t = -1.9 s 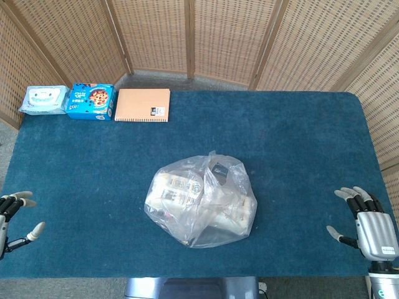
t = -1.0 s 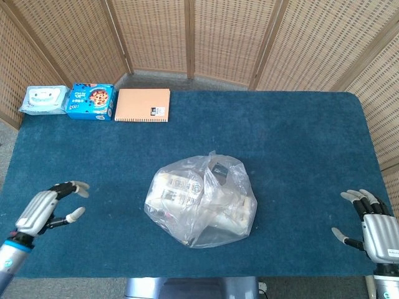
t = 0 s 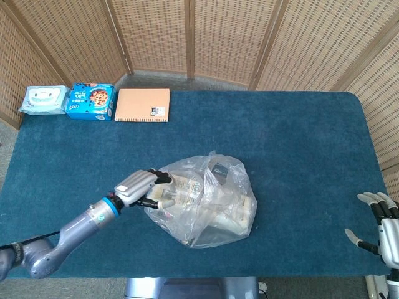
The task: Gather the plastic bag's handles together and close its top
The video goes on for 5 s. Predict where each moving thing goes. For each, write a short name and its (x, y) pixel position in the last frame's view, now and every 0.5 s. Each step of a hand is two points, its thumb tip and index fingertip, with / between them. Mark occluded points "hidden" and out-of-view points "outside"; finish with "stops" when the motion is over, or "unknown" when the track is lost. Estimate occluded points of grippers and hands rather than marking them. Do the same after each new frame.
left robot hand: (174, 202)/(175, 189) (194, 212)/(193, 197) (209, 218)/(208, 204) (202, 201)/(205, 188) (184, 184)/(199, 170) (159, 168)/(187, 156) (134, 152)/(177, 151) (150, 154)/(183, 158) (150, 144)/(188, 152) (146, 136)/(186, 147) (136, 131)/(176, 139)
right robot hand: (345, 230)/(358, 196) (348, 230)/(362, 197) (354, 232)/(368, 198) (355, 232)/(370, 198) (356, 232)/(371, 198) (357, 232)/(372, 198) (355, 232)/(370, 197) stops

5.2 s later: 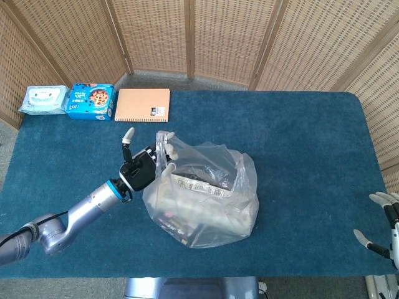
left robot hand: (133, 128)/(173, 133) (131, 131)/(170, 135) (120, 132)/(163, 138) (120, 138)/(162, 142) (140, 139)/(178, 141) (145, 133)/(182, 134) (132, 142)/(171, 140) (139, 146)/(178, 146) (152, 145)/(190, 145) (160, 143)/(198, 144) (161, 142)/(199, 143)
right robot hand: (354, 230)/(369, 196) (352, 229)/(367, 195) (351, 229)/(365, 194) (349, 227)/(362, 193) (351, 226)/(366, 191) (349, 220)/(364, 184) (323, 201)/(335, 164) (295, 188)/(303, 151) (279, 186)/(285, 147) (257, 186)/(262, 146) (238, 185)/(241, 144)

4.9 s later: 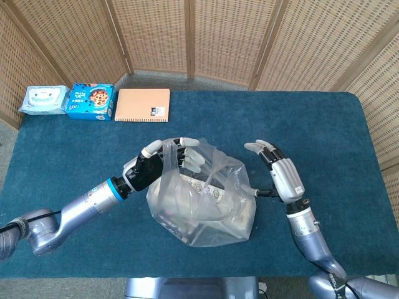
translucent plastic bag of groceries: (200, 194) (200, 193) (200, 193) (201, 195) (202, 194) (202, 188) (204, 186) (205, 188) (205, 189) stops
left robot hand: (161, 142)/(199, 143) (163, 141)/(201, 143) (163, 141)/(201, 142) (158, 142)/(196, 143) (148, 142)/(188, 142) (141, 142)/(181, 142) (143, 143)/(181, 142) (152, 141)/(187, 140) (170, 141)/(202, 141) (183, 144)/(215, 144) (195, 148)/(226, 150)
right robot hand: (241, 186)/(244, 145) (224, 184)/(228, 138) (214, 174)/(221, 130) (220, 161)/(230, 118) (235, 146)/(249, 105) (249, 134)/(267, 94) (257, 131)/(276, 90) (266, 137)/(284, 93) (261, 136)/(279, 92) (250, 142)/(265, 95) (236, 143)/(249, 94)

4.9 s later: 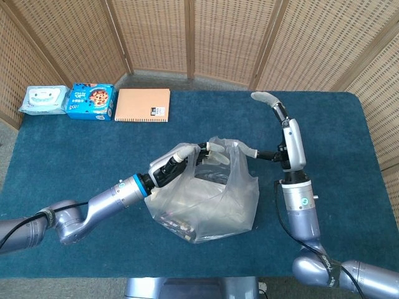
translucent plastic bag of groceries: (204, 191) (205, 192) (206, 192) (206, 190) (206, 188) (205, 185) (204, 182) (203, 180) (202, 175) (202, 167) (203, 161)
left robot hand: (193, 148)/(224, 149) (203, 150)/(233, 153) (213, 154)/(241, 160) (207, 151)/(237, 162) (199, 145)/(235, 162) (190, 137)/(232, 158) (184, 134)/(228, 155) (178, 132)/(224, 153) (170, 124)/(213, 138) (166, 115)/(203, 126) (166, 111)/(197, 125)
right robot hand: (238, 144)/(251, 95) (228, 141)/(239, 90) (219, 141)/(229, 92) (220, 138)/(231, 92) (222, 136)/(233, 93) (230, 139)/(240, 96) (239, 142)/(250, 99) (255, 142)/(268, 99) (274, 142)/(291, 101) (286, 145)/(304, 104) (292, 149)/(310, 108)

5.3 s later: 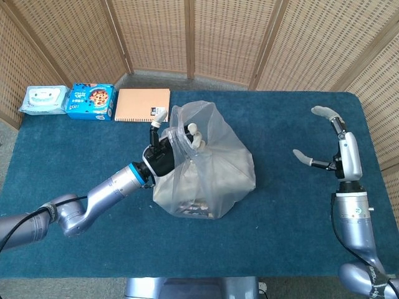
translucent plastic bag of groceries: (203, 163) (203, 165) (203, 164) (204, 165) (204, 166) (205, 167) (207, 168) (205, 166) (200, 164) (197, 163) (195, 154)
left robot hand: (166, 111)/(192, 126) (164, 111)/(196, 119) (168, 108)/(204, 112) (171, 113)/(208, 123) (173, 124)/(210, 144) (177, 127)/(223, 137) (184, 133)/(237, 136) (169, 123)/(229, 128) (155, 108)/(193, 117) (165, 105)/(174, 126) (178, 97)/(167, 125)
right robot hand: (294, 151)/(312, 110) (296, 149)/(314, 109) (299, 148)/(318, 107) (300, 146)/(319, 104) (301, 144)/(320, 102) (306, 149)/(326, 107) (309, 151)/(329, 109) (309, 151)/(329, 109) (309, 151)/(330, 108) (310, 151)/(330, 110) (308, 158)/(325, 119)

